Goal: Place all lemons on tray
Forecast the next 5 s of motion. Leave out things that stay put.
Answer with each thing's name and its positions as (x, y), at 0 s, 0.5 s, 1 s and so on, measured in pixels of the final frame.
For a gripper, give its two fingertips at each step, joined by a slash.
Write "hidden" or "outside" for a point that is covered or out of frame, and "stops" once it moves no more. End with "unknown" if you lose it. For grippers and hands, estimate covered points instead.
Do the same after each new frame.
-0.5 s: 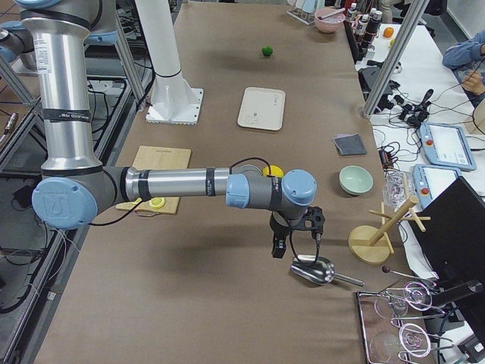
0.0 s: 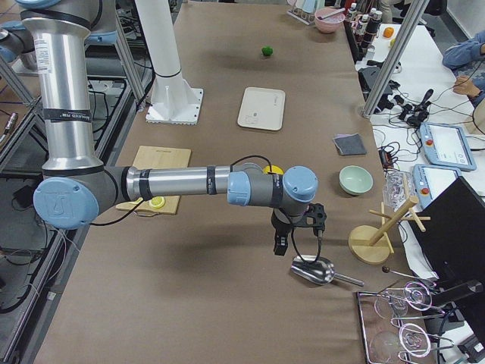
yellow lemon: (273, 174) (273, 174) (273, 174) (273, 174) (273, 174) (273, 174) (273, 174) (273, 172) (274, 164) (274, 150) (272, 126)
right gripper: (279, 255)/(280, 249) (280, 234)/(281, 228) (280, 214)/(282, 208) (281, 199)/(282, 193) (282, 184)/(283, 178) (282, 176)/(282, 170) (282, 178)/(282, 171) (281, 178)/(281, 170) (280, 171)/(281, 163) (279, 157)/(280, 149) (278, 132)/(278, 124)
left gripper: outside outside outside outside outside (277, 16)/(278, 14) (277, 32)/(278, 28) (276, 45)/(277, 41) (272, 50)/(273, 45) (269, 53)/(270, 49) (268, 54)/(269, 49)

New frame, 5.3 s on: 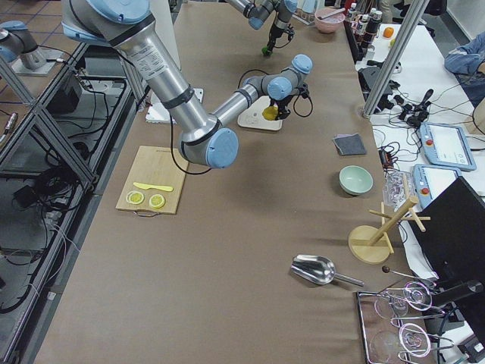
yellow lemon: (271, 113) (261, 114) (260, 116) stops
green lime: (267, 51) (267, 49) (271, 51) (275, 53) (278, 58) (272, 73) (267, 88) (264, 96) (263, 97) stops
right gripper: (277, 119)/(277, 111) (268, 120)/(266, 111) (271, 121)/(270, 113) (276, 122)/(276, 115) (281, 127)/(281, 121) (286, 146)/(285, 140) (290, 165)/(289, 159) (289, 187)/(289, 182) (284, 213)/(284, 208) (279, 239)/(279, 234) (274, 251)/(275, 246)
left gripper: (268, 55)/(269, 49) (267, 52)/(268, 47) (270, 53)/(272, 49) (274, 54)/(277, 50) (275, 59)/(279, 55) (270, 73)/(274, 70) (265, 88)/(268, 85) (268, 84)/(271, 81) (279, 64)/(280, 61) (289, 44)/(289, 40) outside

